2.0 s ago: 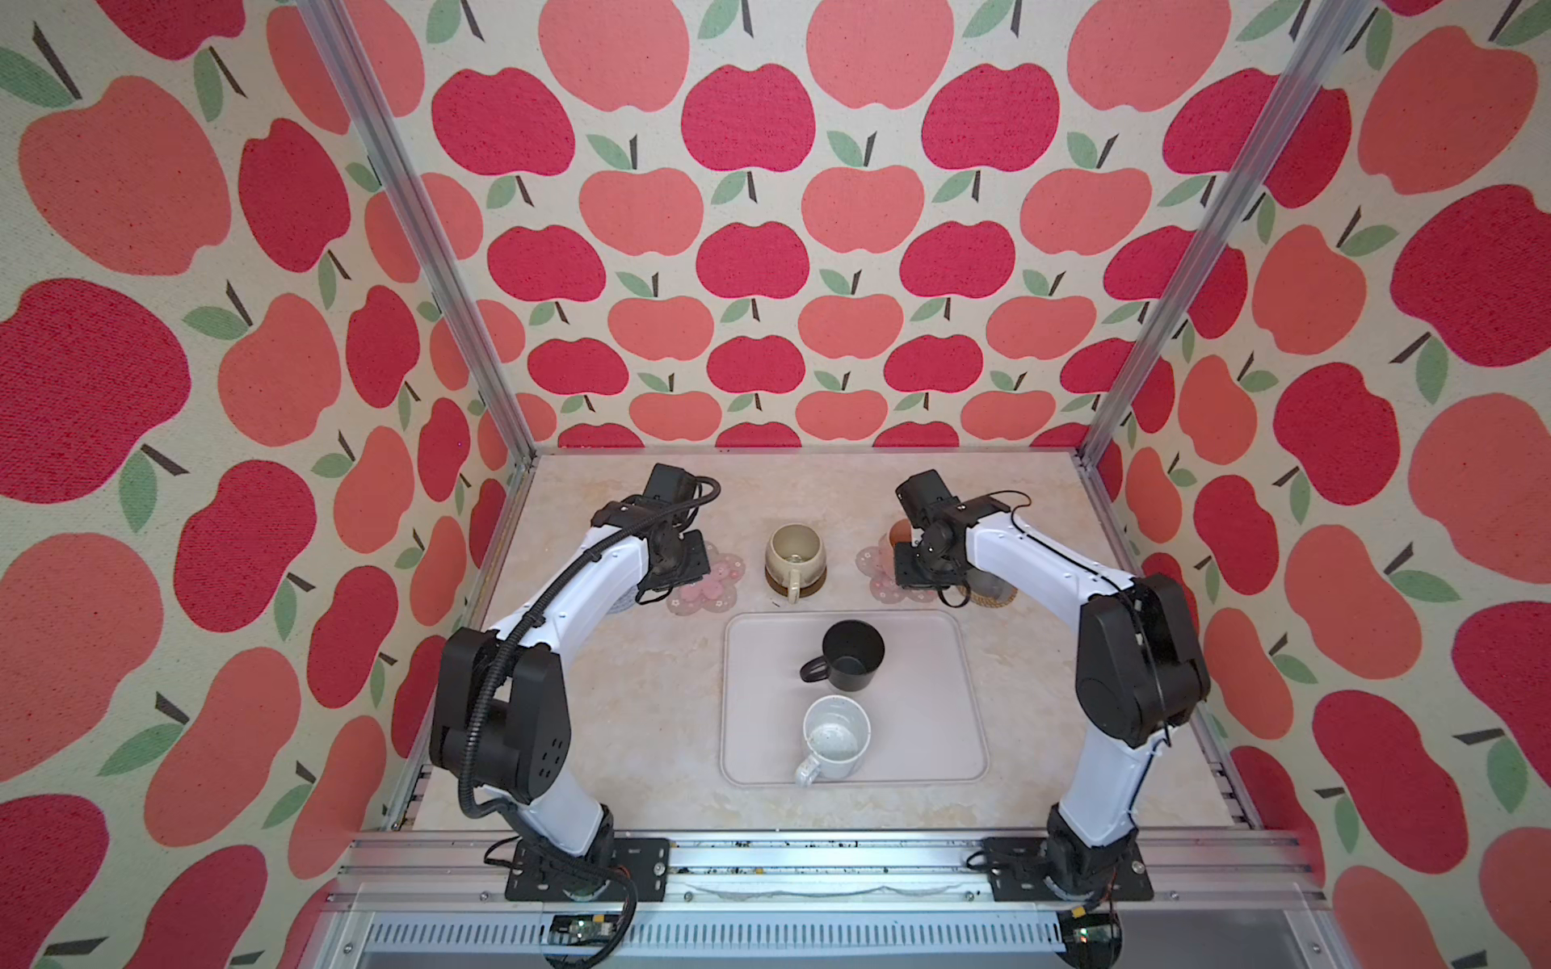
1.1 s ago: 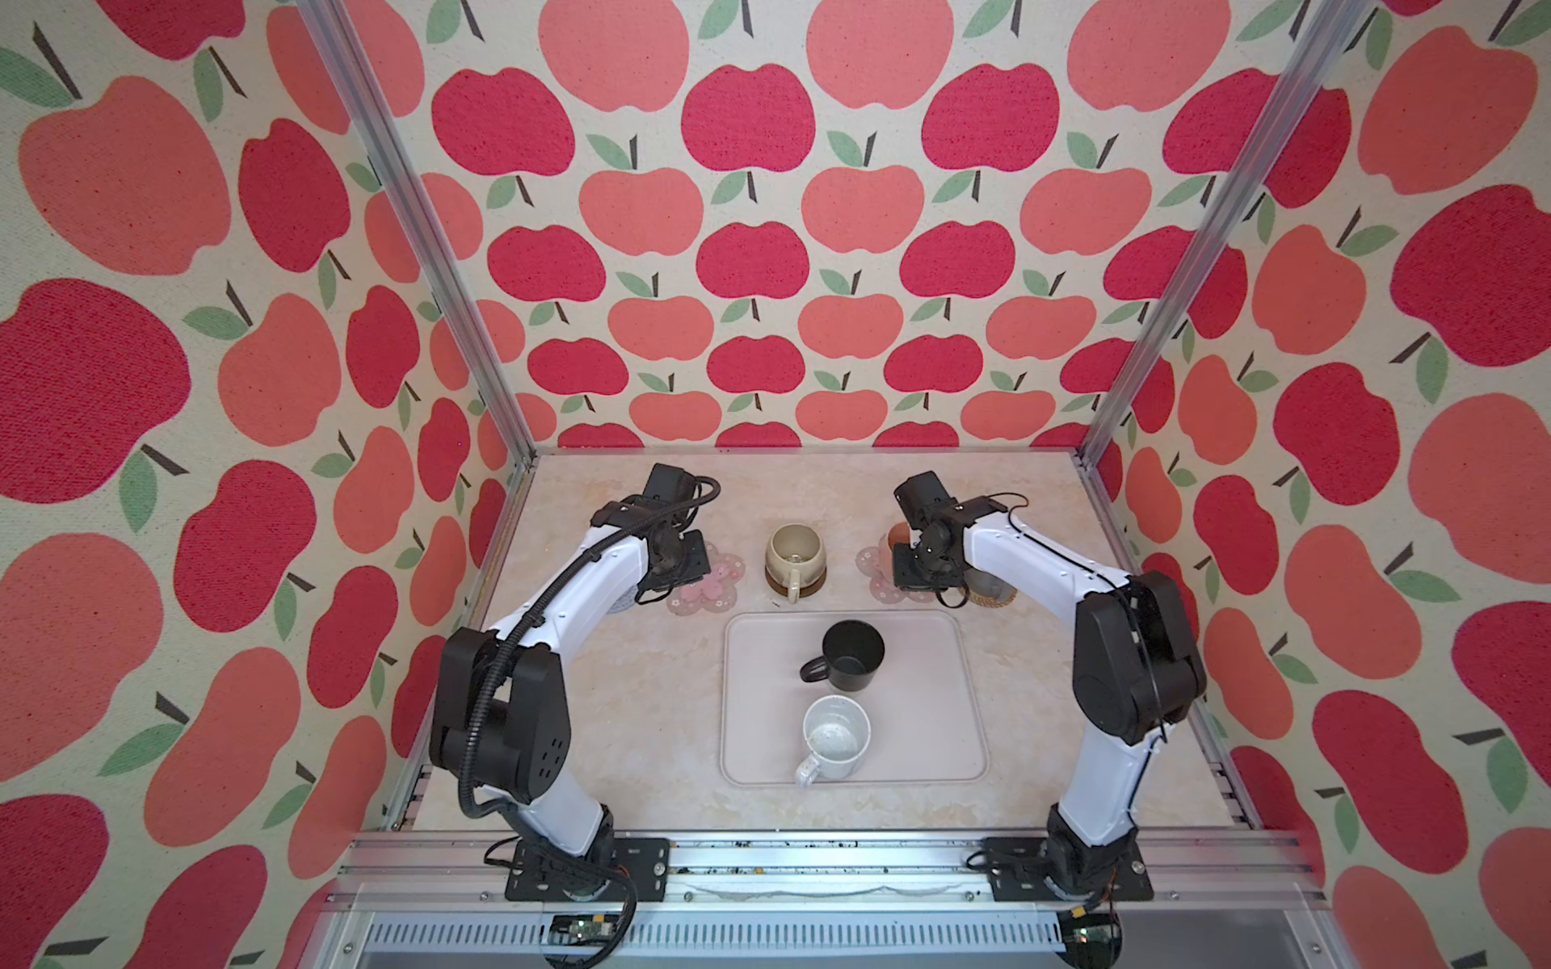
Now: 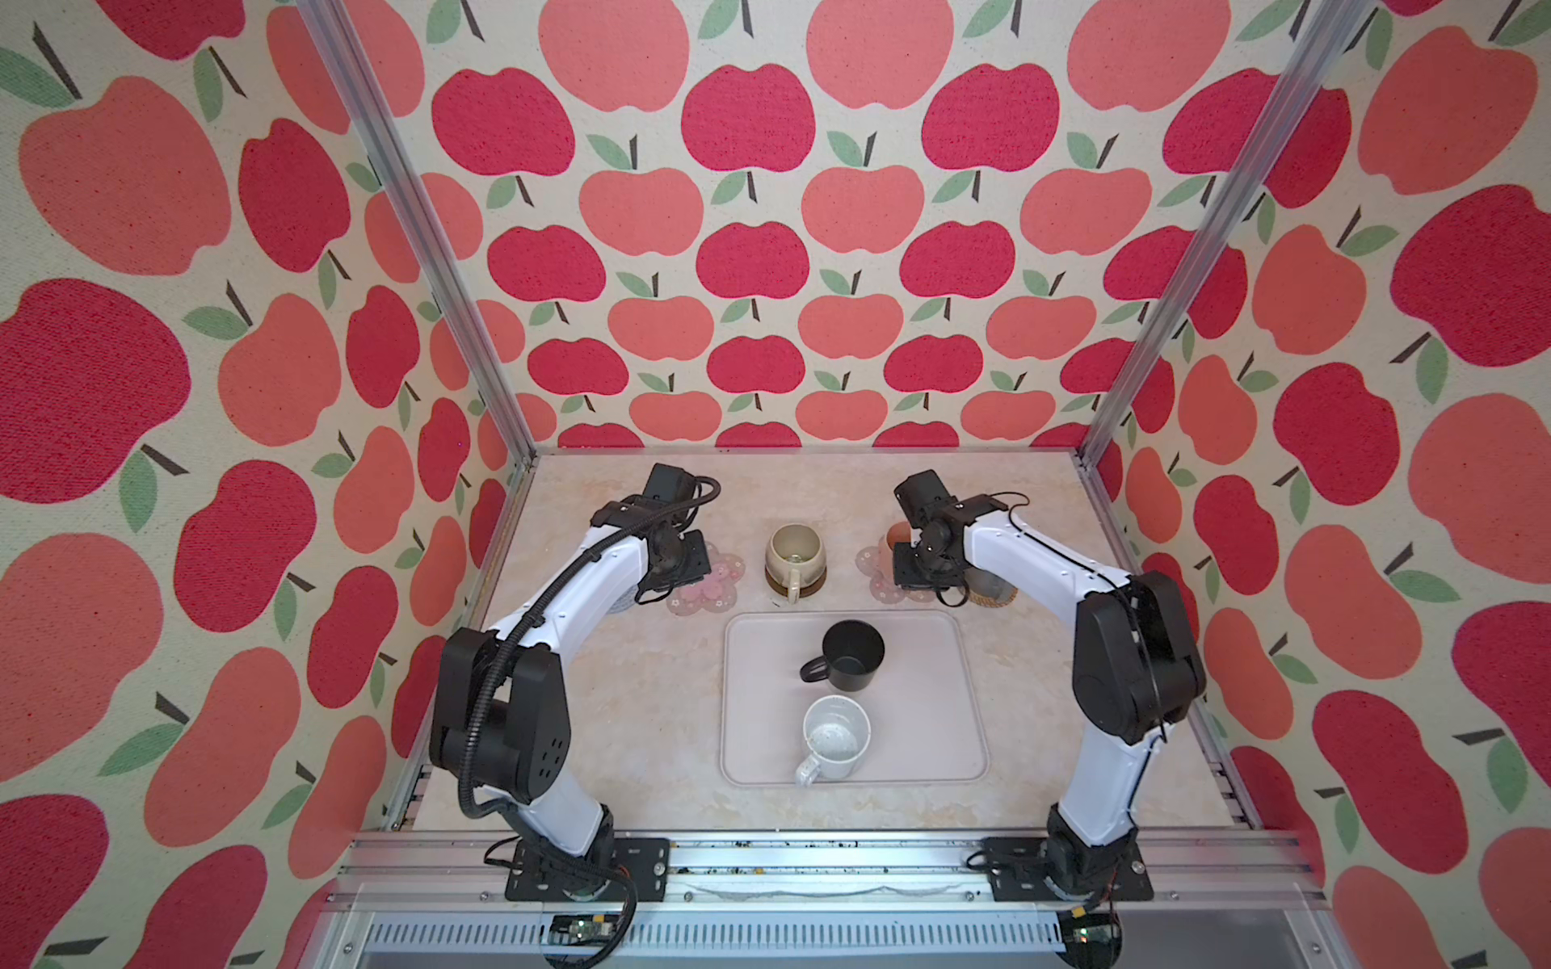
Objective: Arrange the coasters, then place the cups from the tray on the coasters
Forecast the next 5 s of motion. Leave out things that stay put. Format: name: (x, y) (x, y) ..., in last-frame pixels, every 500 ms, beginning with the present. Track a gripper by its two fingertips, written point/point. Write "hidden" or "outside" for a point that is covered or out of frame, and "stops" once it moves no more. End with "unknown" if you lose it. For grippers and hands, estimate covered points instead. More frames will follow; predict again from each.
robot's left gripper: (679, 576)/(694, 572) (680, 576)/(695, 571) (680, 575)/(694, 571) (679, 573)/(694, 569) (680, 575)/(695, 571) (682, 589)/(698, 586) (691, 603)/(708, 601) (710, 618)/(728, 619) (735, 629)/(752, 632) (783, 662)/(799, 669) (795, 672)/(811, 681)
robot's right gripper: (906, 582)/(919, 583) (904, 579)/(922, 581) (908, 579)/(924, 580) (911, 582)/(927, 583) (918, 570)/(939, 571) (944, 577)/(968, 579) (960, 601)/(985, 603) stops

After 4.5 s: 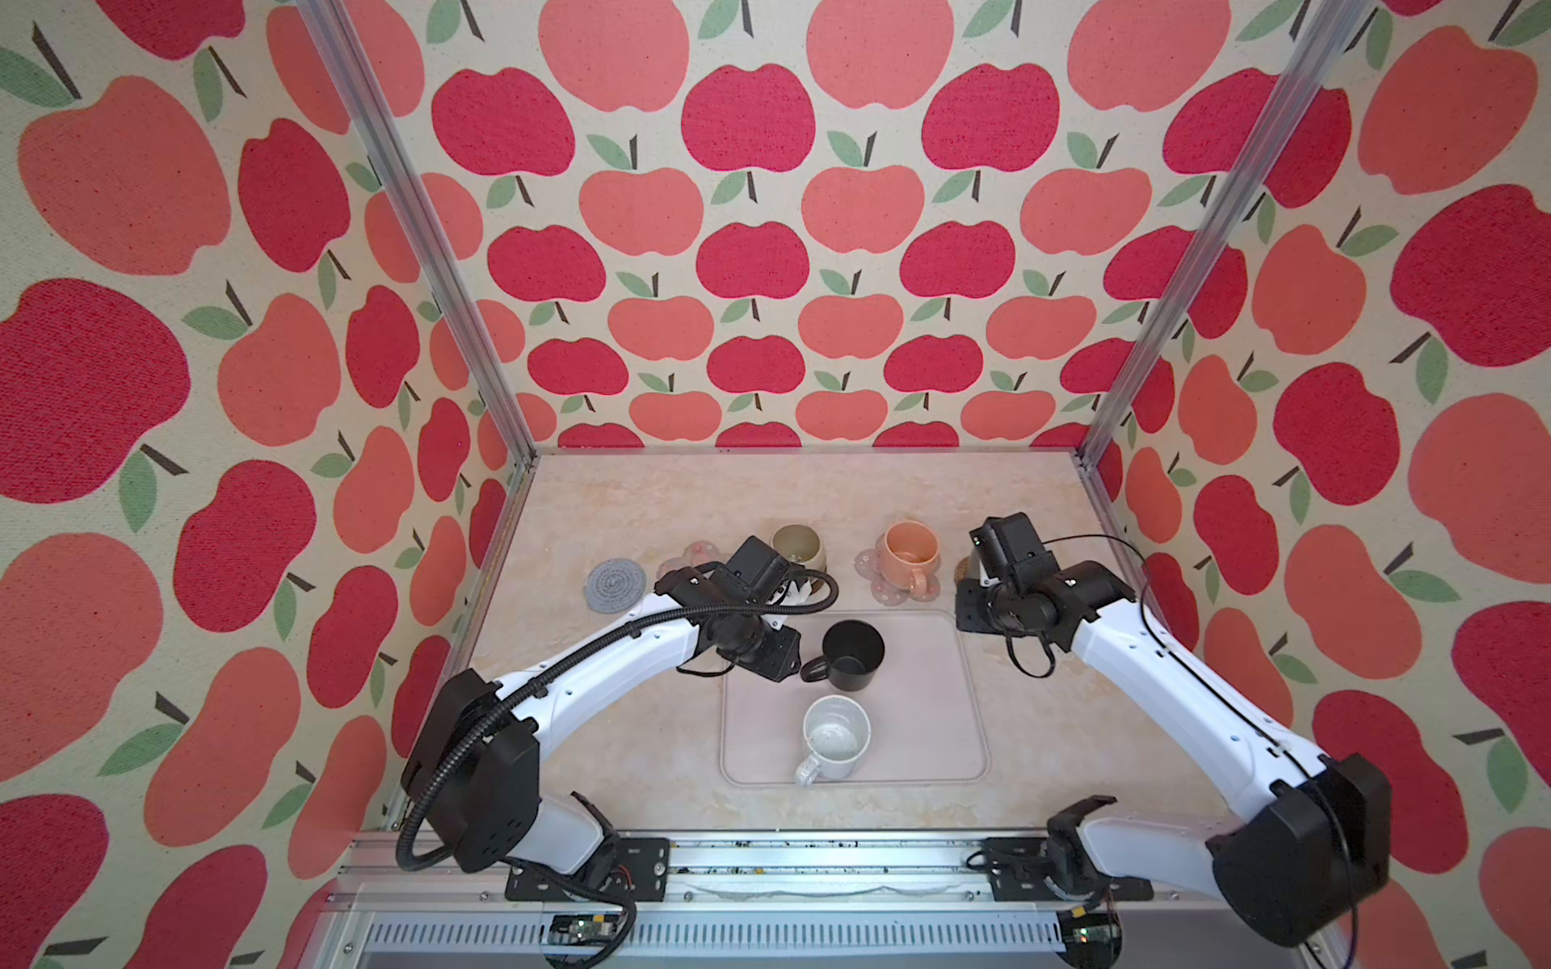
white mug: (834, 734) (834, 734) (834, 734) (834, 734) (834, 734) (834, 734) (834, 734) (835, 733) (815, 717) (797, 701) (795, 698)
robot's left gripper: (783, 662)/(799, 669) (795, 672)/(811, 681) (800, 661)/(816, 670) (792, 663)/(808, 672) (774, 702)/(791, 714) (782, 748)/(798, 761) (794, 756)/(810, 769) (798, 767)/(813, 779) (780, 749)/(790, 756) (755, 733)/(774, 743) (767, 732)/(789, 742)
robot's right gripper: (958, 609)/(985, 612) (956, 610)/(984, 613) (951, 612)/(979, 615) (945, 615)/(973, 617) (931, 622)/(959, 623) (926, 619)/(954, 620) (927, 624)/(955, 625) stops

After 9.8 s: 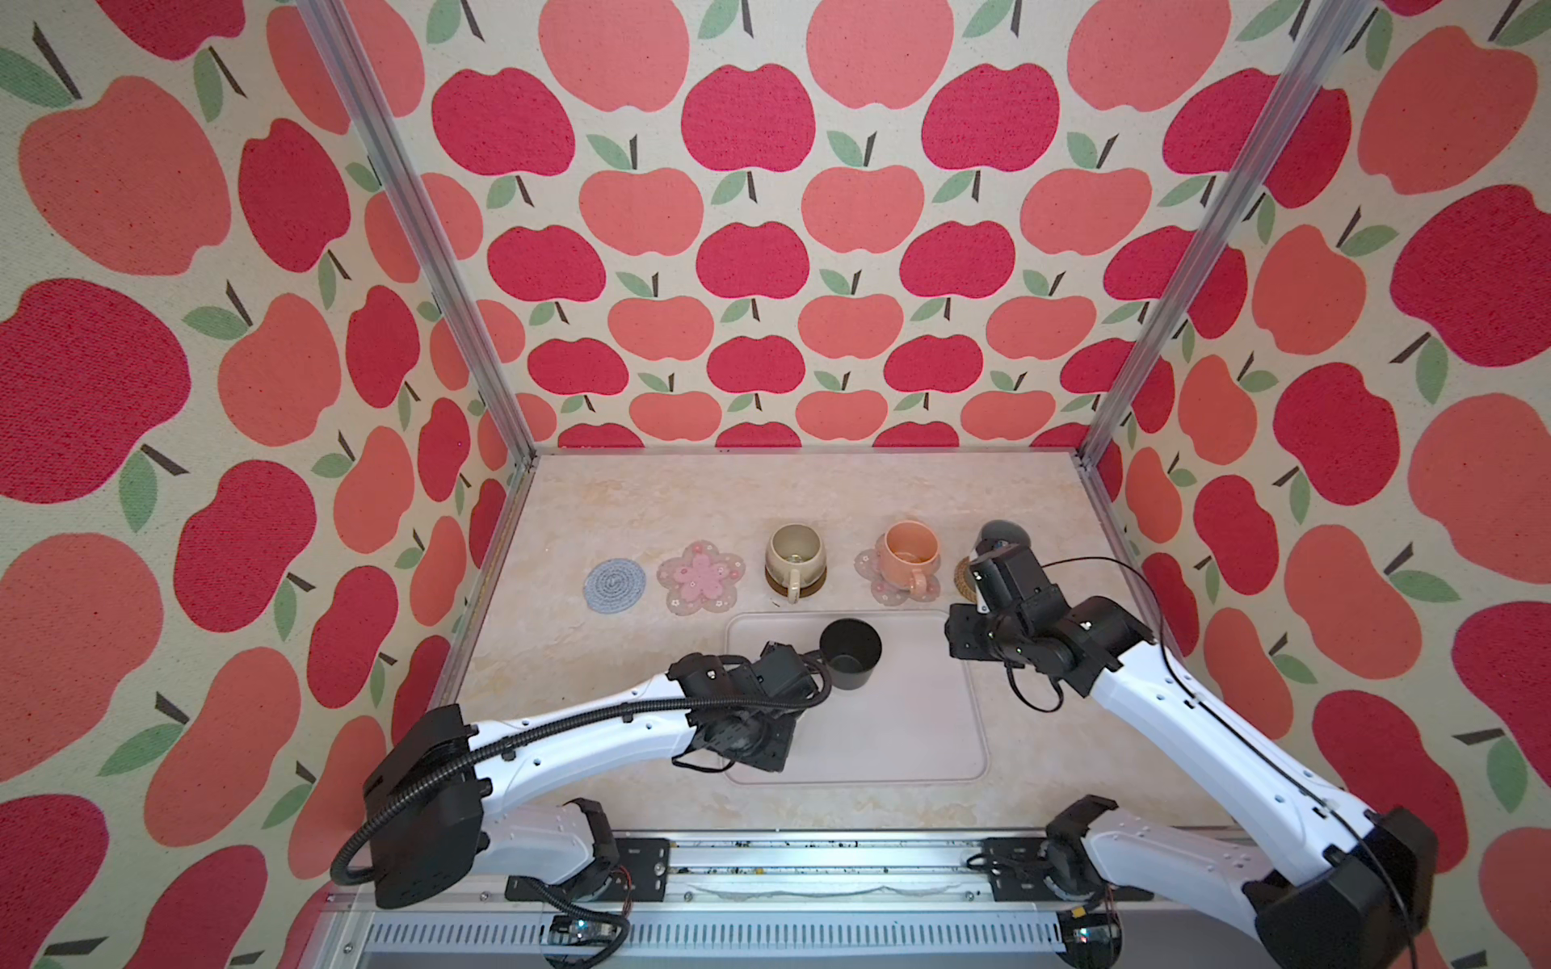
robot's left gripper: (758, 745)/(776, 750) (759, 743)/(770, 747) (760, 739)/(772, 743) (757, 739)/(769, 743) (757, 732)/(773, 736) (758, 733)/(769, 736) (752, 723)/(763, 727) (740, 693)/(751, 696) (714, 673)/(725, 675) (683, 641)/(694, 642) (675, 621)/(686, 622)
robot's right gripper: (946, 630)/(979, 632) (946, 630)/(979, 632) (941, 633)/(975, 634) (938, 627)/(971, 627) (938, 627)/(971, 627) (938, 626)/(971, 627) (937, 626)/(971, 627) (938, 626)/(972, 626) (935, 625)/(969, 623) (937, 609)/(971, 607) (932, 604)/(965, 602)

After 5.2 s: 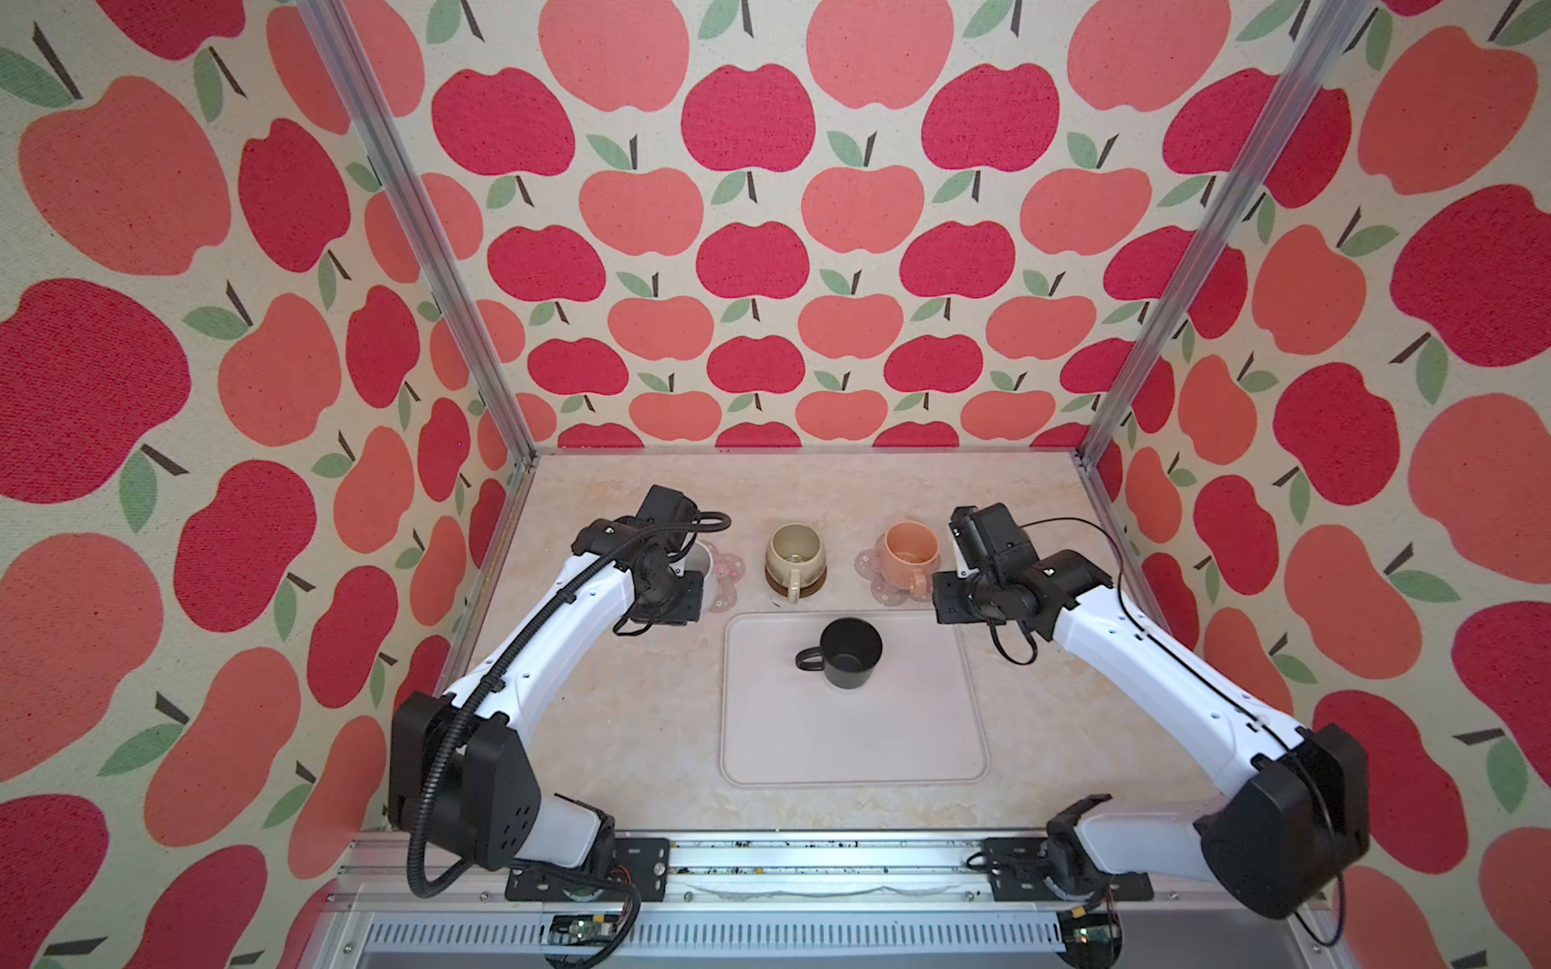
white mug: (686, 572) (686, 567) (686, 559) (687, 556) (689, 555) (687, 554) (655, 553) (607, 556) (598, 560) stops
robot's left gripper: (673, 612)/(684, 613) (675, 604)/(686, 605) (678, 588)/(688, 588) (677, 584)/(687, 584) (682, 583)/(691, 584) (682, 582)/(691, 582) (640, 581)/(650, 580) (600, 596)/(610, 595) stops

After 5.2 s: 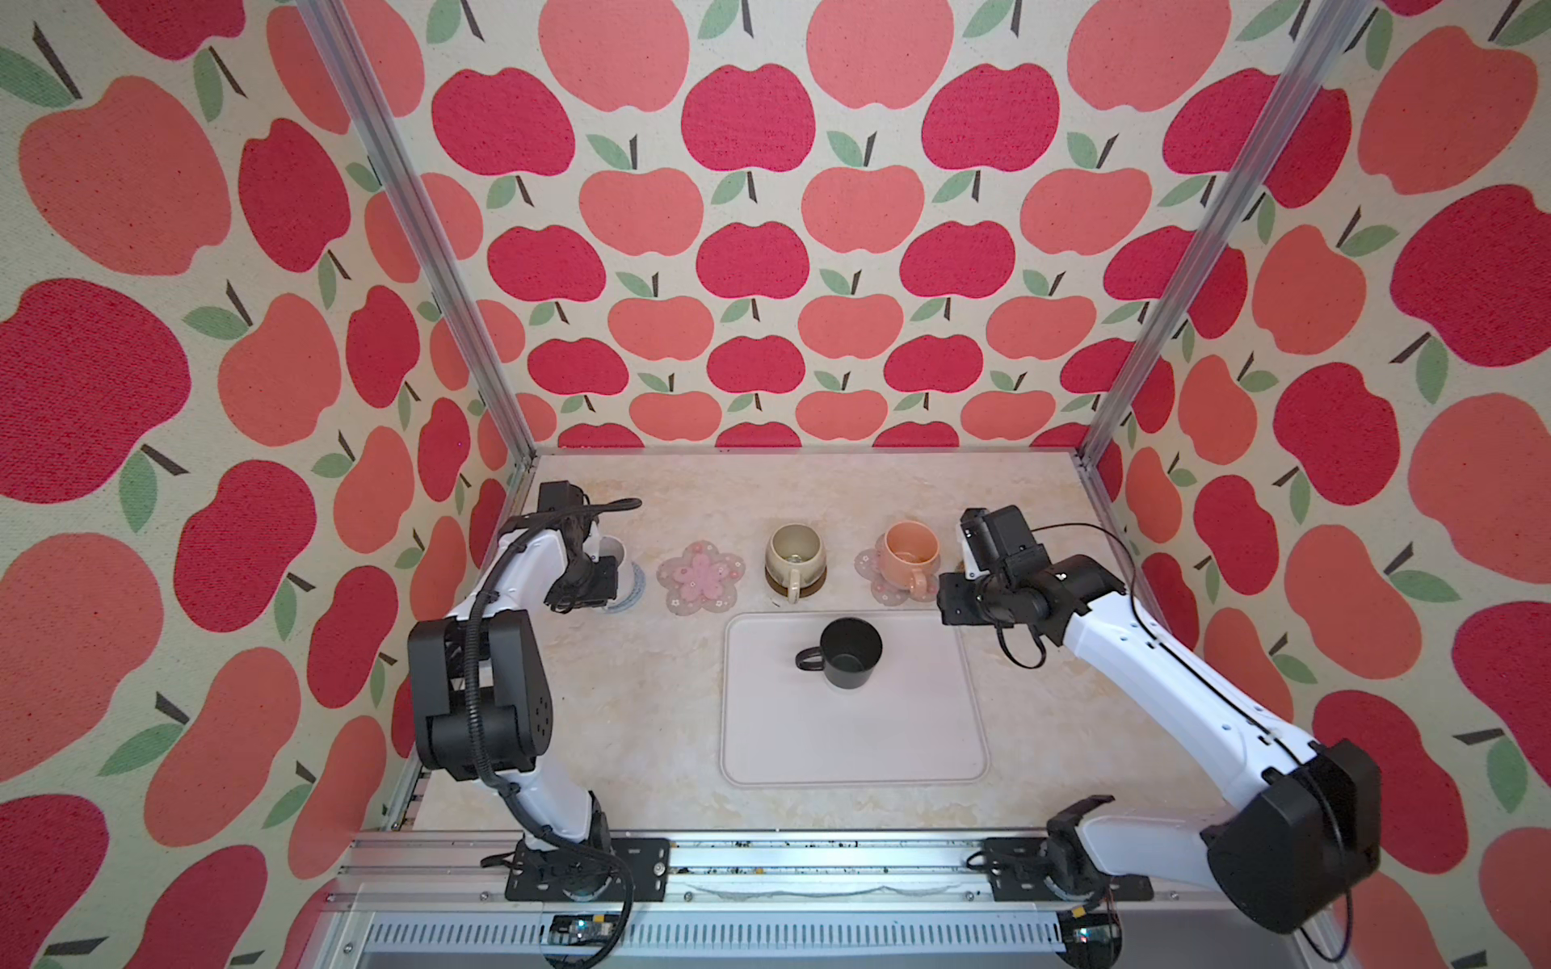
robot's left gripper: (595, 600)/(605, 599) (596, 601)/(606, 601) (597, 602)/(608, 601) (590, 610)/(606, 609) (586, 603)/(606, 602) (615, 599)/(636, 599) (719, 635)/(733, 636) (757, 644)/(771, 645) (789, 650)/(802, 652) (789, 668)/(800, 670) (798, 668)/(808, 670)
robot's right gripper: (938, 600)/(972, 601) (939, 602)/(972, 602) (941, 601)/(975, 601) (946, 601)/(981, 602) (945, 603)/(981, 604) (932, 611)/(966, 612) (918, 630)/(953, 629) stops

